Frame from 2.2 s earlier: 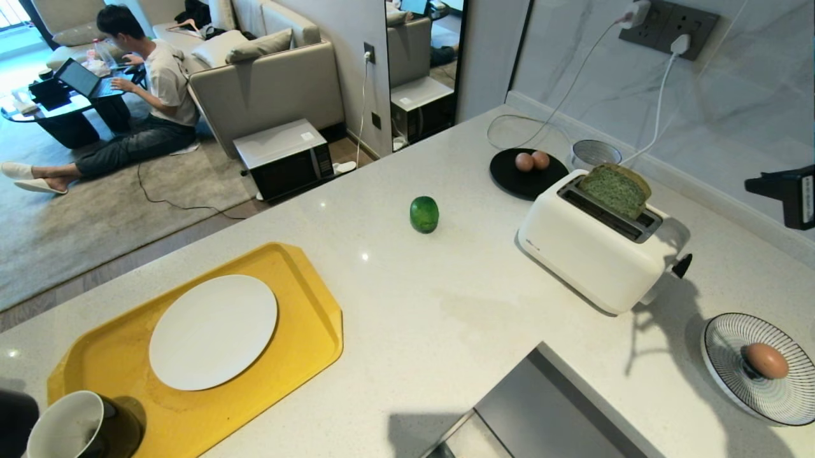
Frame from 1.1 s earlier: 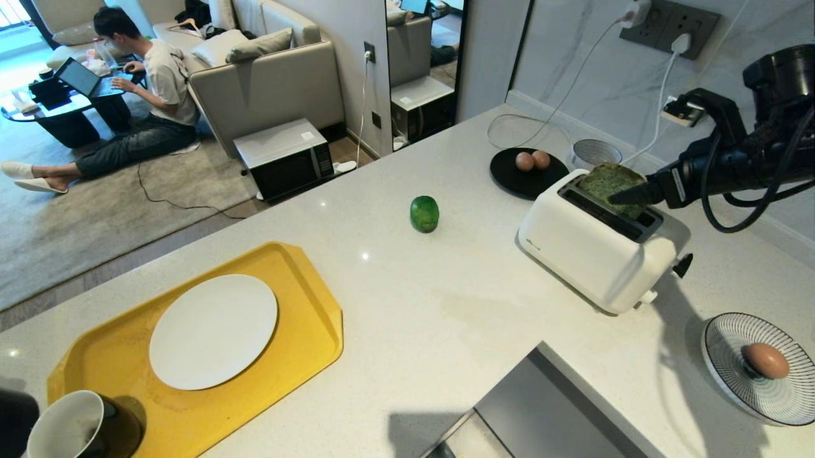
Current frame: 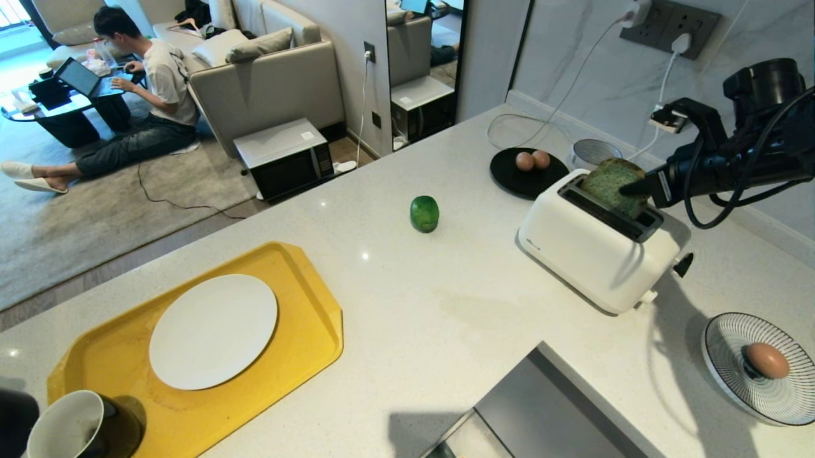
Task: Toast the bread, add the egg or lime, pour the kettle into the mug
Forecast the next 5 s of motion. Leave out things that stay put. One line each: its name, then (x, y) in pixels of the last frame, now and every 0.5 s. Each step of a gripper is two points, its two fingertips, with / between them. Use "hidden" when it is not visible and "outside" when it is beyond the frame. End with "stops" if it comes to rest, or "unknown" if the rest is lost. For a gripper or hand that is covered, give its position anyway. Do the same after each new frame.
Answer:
green bread slice: (613, 196) (629, 173) (694, 136) (746, 113) (745, 108) (735, 117) (718, 136) (640, 193) (564, 244) (506, 262) (493, 268)
robot's right gripper: (625, 189)/(627, 188) (645, 166)/(647, 165) (715, 126)/(718, 125) (758, 104)/(761, 103) (766, 99)/(769, 98) (766, 105)/(769, 104) (748, 122)/(750, 121) (650, 192)/(652, 190) (571, 237)/(573, 235) (508, 257)/(510, 256) (491, 261)/(494, 259)

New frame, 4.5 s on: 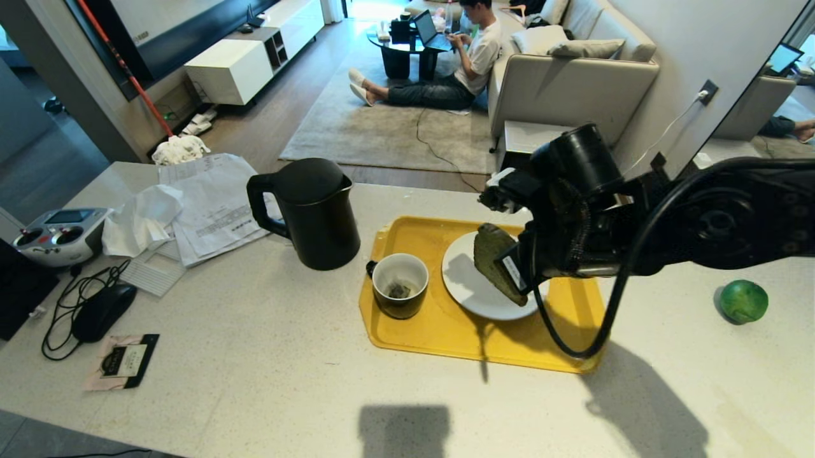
robot's right gripper: (505, 258)/(508, 256) (492, 261)/(494, 260) (518, 260)/(520, 258) (522, 264)/(524, 262) (515, 271)/(536, 254) (504, 257)/(542, 230) (500, 248)/(543, 217) (513, 231)/(563, 197) (576, 212)/(642, 175) (665, 217)/(731, 188) outside

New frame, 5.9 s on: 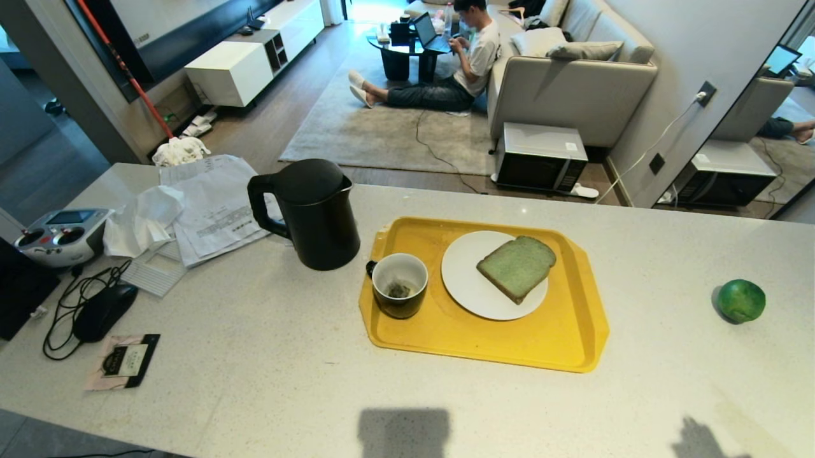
green bread slice: (517, 268) (517, 268) (517, 268) (517, 268) (517, 268) (517, 268) (478, 265) (391, 266) (285, 288) (195, 323) (180, 331)
brown egg: hidden hidden hidden hidden hidden hidden hidden hidden hidden (715, 330) (698, 320)

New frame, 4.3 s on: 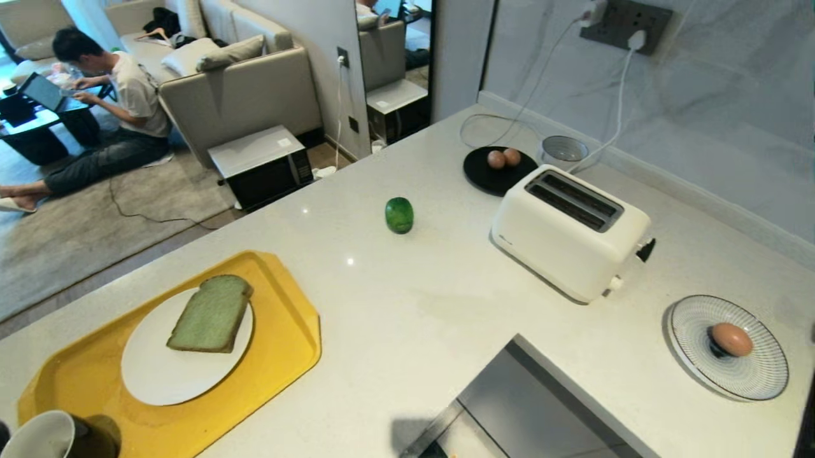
green bread slice: (211, 316) (180, 331) (200, 321) (263, 296) (340, 272) (337, 271) (336, 271) (342, 271) (342, 272) (264, 302) (156, 357)
brown egg: (731, 338) (699, 320) (718, 332) (751, 352) hidden hidden hidden hidden hidden hidden (660, 312)

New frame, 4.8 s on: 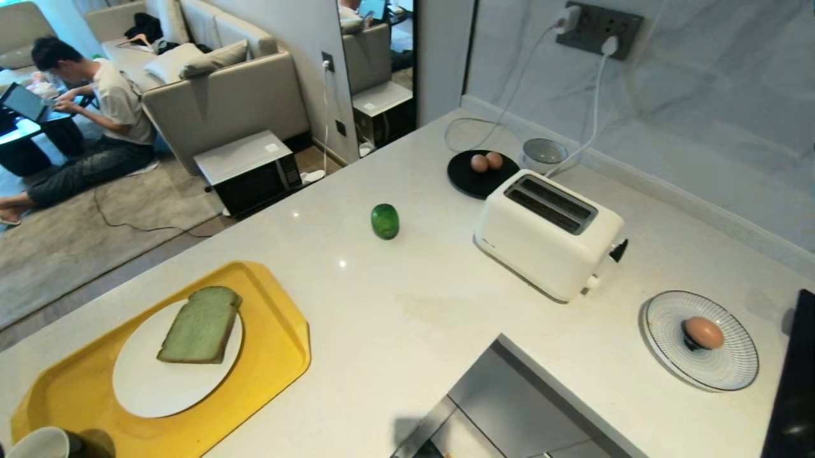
green bread slice: (201, 326) (88, 403) (76, 412) (60, 442) (57, 448) stops
brown egg: (704, 332) (595, 282) (586, 280) (597, 303) stops
robot's right gripper: outside outside outside outside outside outside outside (751, 349)/(751, 348) (678, 312)/(680, 309) (637, 310)/(660, 289) (617, 319)/(644, 291)

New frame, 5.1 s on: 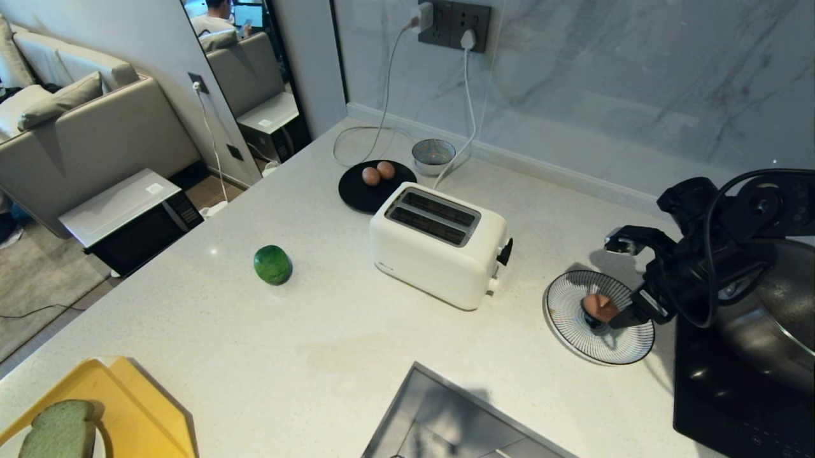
robot's right gripper: (613, 323)/(641, 294) (603, 325)/(631, 295) (595, 326)/(622, 295) (588, 321)/(615, 291) (587, 322)/(615, 292) (587, 323)/(614, 293) (587, 324)/(614, 293) (587, 324)/(614, 293) (579, 325)/(605, 294) (582, 323)/(606, 295) (589, 315)/(600, 302)

